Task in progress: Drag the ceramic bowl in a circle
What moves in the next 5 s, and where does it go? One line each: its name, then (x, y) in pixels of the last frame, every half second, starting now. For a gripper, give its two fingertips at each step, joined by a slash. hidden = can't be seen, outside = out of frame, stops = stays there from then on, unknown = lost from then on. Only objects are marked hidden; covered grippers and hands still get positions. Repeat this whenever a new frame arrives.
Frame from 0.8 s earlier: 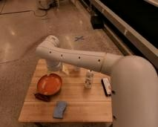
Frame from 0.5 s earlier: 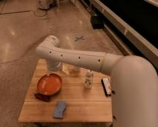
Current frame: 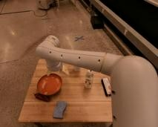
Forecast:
orange ceramic bowl: (50, 85) (50, 85) (50, 85) (50, 85) (50, 85) (50, 85) (49, 85) (54, 84) (61, 83) (62, 89) (53, 92)
dark red pepper: (42, 97) (42, 97) (42, 97) (42, 97) (42, 97) (42, 97) (42, 97) (42, 97) (42, 97) (42, 97) (37, 99)
robot's right gripper: (67, 76)/(48, 76) (67, 76)/(48, 76) (67, 76)/(48, 76) (66, 76)/(48, 76) (64, 83)/(46, 84) (65, 85)/(48, 86) (66, 86)/(53, 87) (65, 86)/(63, 86) (73, 84)/(72, 84) (75, 89)/(74, 89) (66, 92)/(65, 92)

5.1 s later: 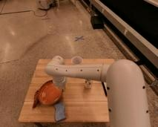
orange ceramic bowl: (50, 93) (44, 88) (49, 82) (56, 76) (63, 79) (62, 88) (55, 93) (46, 94) (45, 88) (47, 82) (55, 81)
dark red pepper: (36, 99) (33, 99) (33, 99) (33, 99) (33, 99) (33, 99) (33, 99) (31, 99) (30, 100) stops
blue sponge: (60, 112) (60, 112) (60, 112) (60, 112) (60, 112) (60, 113) (59, 116) stops
robot's right gripper: (63, 92)/(62, 92) (56, 87)/(55, 87) (57, 80)/(56, 80) (67, 76)/(66, 76) (75, 79)/(74, 79) (76, 87)/(75, 88) (70, 93)/(69, 93) (59, 92)/(58, 92) (55, 85)/(54, 85) (58, 79)/(57, 80) (68, 79)/(64, 80)

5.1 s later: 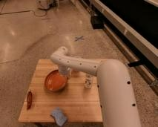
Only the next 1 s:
orange ceramic bowl: (56, 81) (55, 85) (56, 86)
robot's right gripper: (70, 79)/(64, 80) (74, 82)/(59, 85) (72, 83)/(56, 87)

